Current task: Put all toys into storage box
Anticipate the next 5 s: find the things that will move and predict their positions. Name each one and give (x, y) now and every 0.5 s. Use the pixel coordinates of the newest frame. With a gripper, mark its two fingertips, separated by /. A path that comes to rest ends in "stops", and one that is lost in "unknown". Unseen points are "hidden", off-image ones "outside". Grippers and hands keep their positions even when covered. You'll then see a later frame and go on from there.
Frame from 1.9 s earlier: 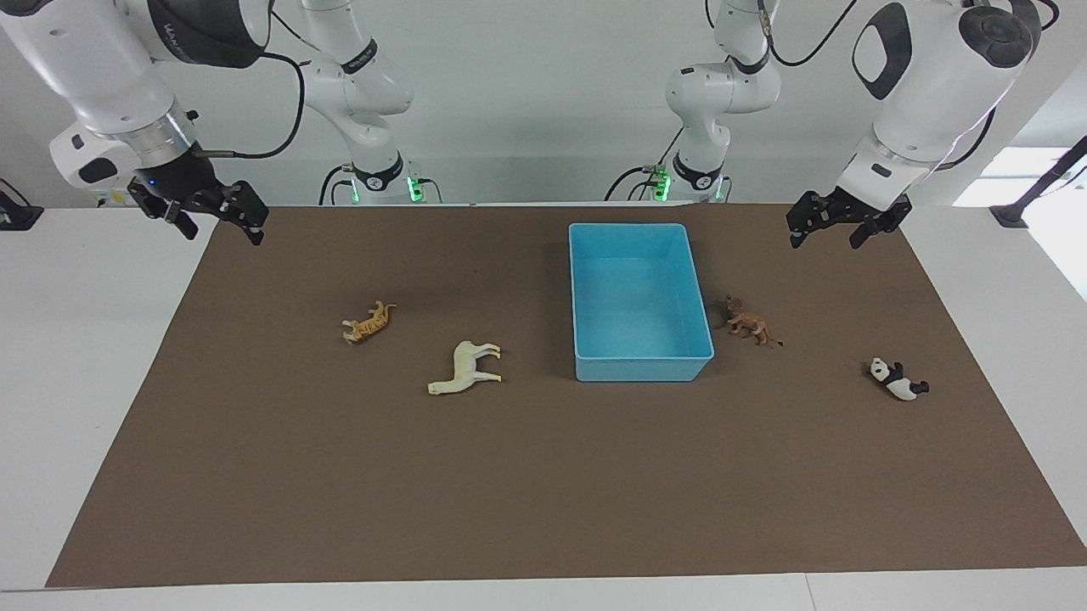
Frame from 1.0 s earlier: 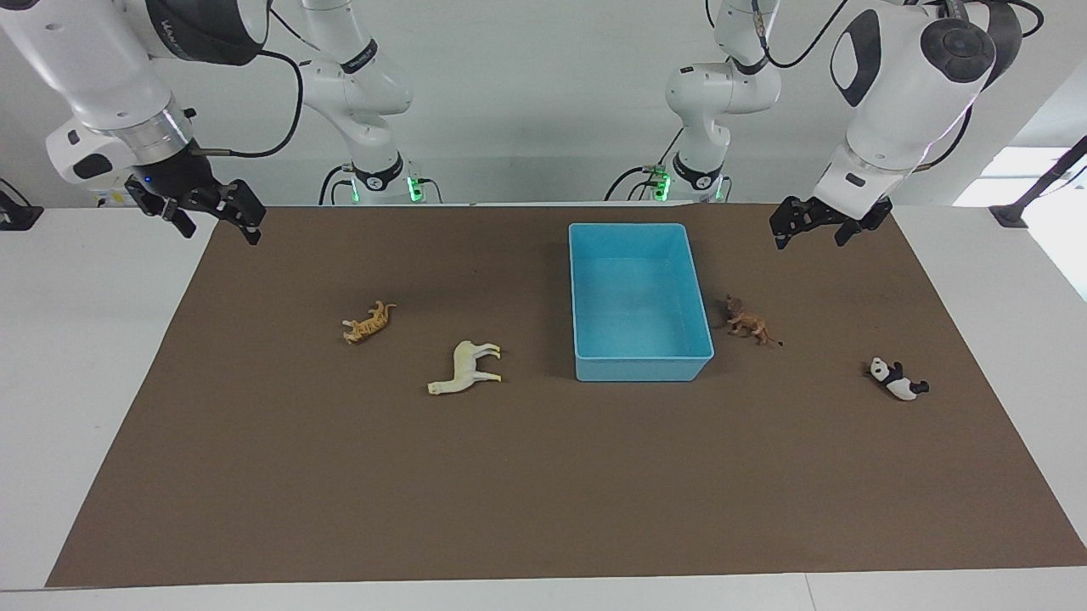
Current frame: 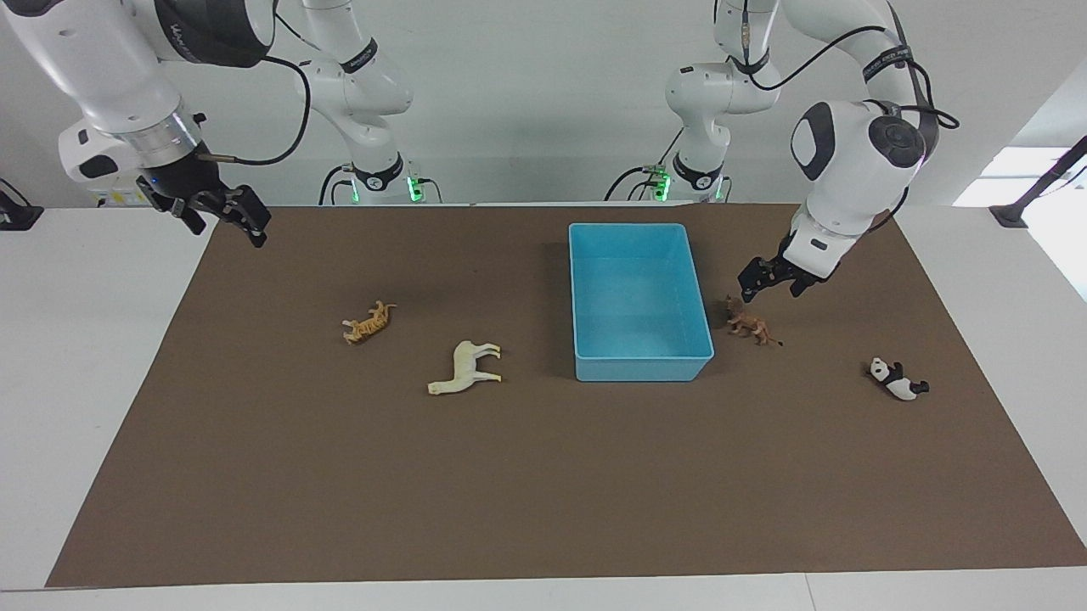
brown toy lion: (749, 324) (749, 324) (750, 324) (752, 323) (753, 313) (717, 308) (644, 341) stops
orange toy tiger: (367, 324) (367, 324) (367, 324) (367, 324) (367, 324) (367, 324) (365, 324) (368, 326) (371, 326) (453, 311) (591, 309)
robot's left gripper: (748, 299)/(792, 294) (743, 322)/(776, 305) (756, 336)/(773, 309) (745, 340)/(757, 320) (766, 325)/(773, 314) (710, 319)/(719, 307) (689, 324)/(714, 296) (759, 326)/(795, 303) (759, 326)/(795, 303) (795, 322)/(835, 305) (853, 293)/(895, 281)
robot's right gripper: (202, 231)/(259, 243) (282, 271)/(327, 292) (322, 297)/(359, 321) (350, 309)/(382, 332) (348, 314)/(378, 337) (350, 318)/(379, 341) (355, 318)/(381, 343) (364, 331)/(379, 346) (367, 332)/(378, 344) (433, 313)/(448, 325) (588, 308)/(607, 317)

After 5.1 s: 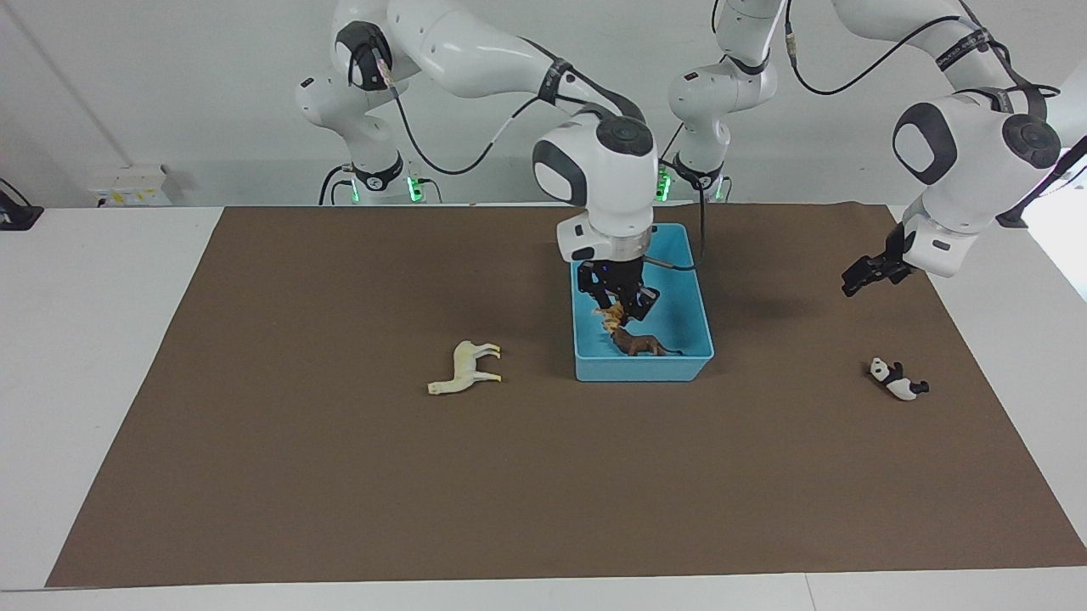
orange toy tiger: (617, 312) (642, 309) (654, 299) stops
toy panda: (897, 380) (897, 380) (897, 380) (897, 380) (897, 380) (893, 374) (845, 334) (690, 330) (658, 317) stops
cream toy llama: (465, 368) (465, 368) (465, 368) (465, 368) (465, 368) (465, 368) (465, 368) (465, 368) (470, 368) (503, 342) (597, 310)
robot's left gripper: (850, 292)/(893, 280) (864, 300)/(909, 287) (901, 342)/(943, 327) (893, 386)/(932, 371) (886, 386)/(923, 372) (884, 384)/(904, 375) (832, 344)/(851, 330) (677, 342)/(693, 326) (652, 328)/(681, 301) (763, 287)/(801, 265) (803, 243)/(851, 233)
robot's right gripper: (605, 315)/(623, 325) (624, 307)/(654, 322) (569, 293)/(610, 321) (467, 313)/(520, 326) (429, 364)/(481, 357) (438, 368)/(486, 360) (443, 368)/(490, 361) (445, 369)/(489, 363) (460, 367)/(481, 365) (488, 339)/(510, 338) (583, 308)/(605, 307)

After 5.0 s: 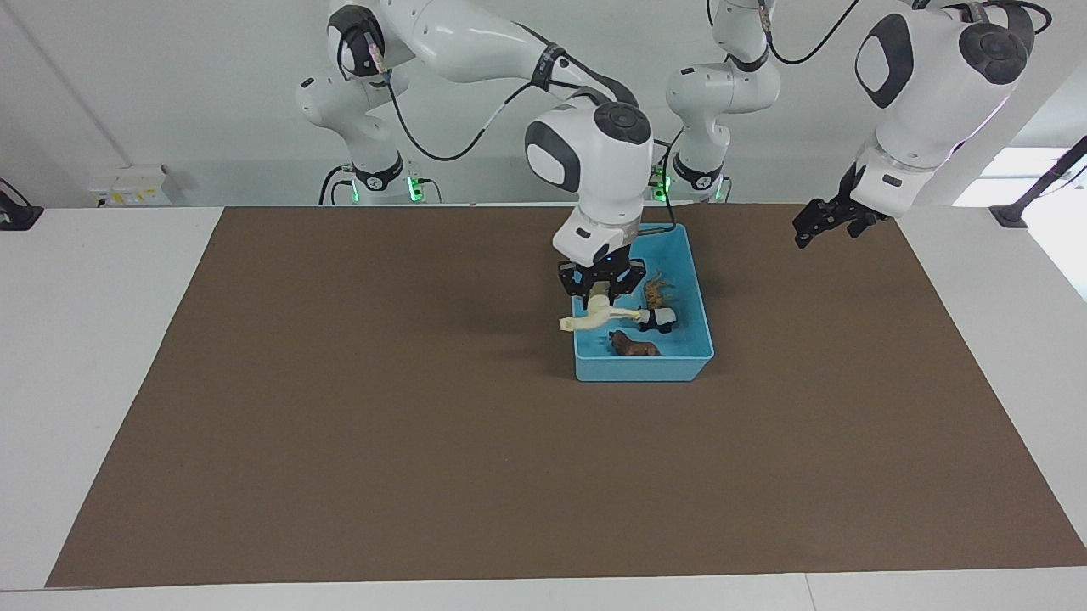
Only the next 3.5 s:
cream toy llama: (601, 309) (640, 296) (613, 307) stops
robot's left gripper: (803, 243)/(851, 233) (801, 244)/(852, 239) (807, 256)/(858, 251) (799, 256)/(849, 252) (807, 258)/(857, 253) (812, 254)/(862, 249) (821, 242)/(871, 237) (824, 236)/(875, 231)
robot's right gripper: (586, 307)/(608, 307) (627, 289)/(649, 288) (610, 289)/(657, 288) (536, 311)/(595, 311) (331, 346)/(401, 348) (191, 301)/(260, 308) (231, 230)/(289, 234) (209, 229)/(267, 230)

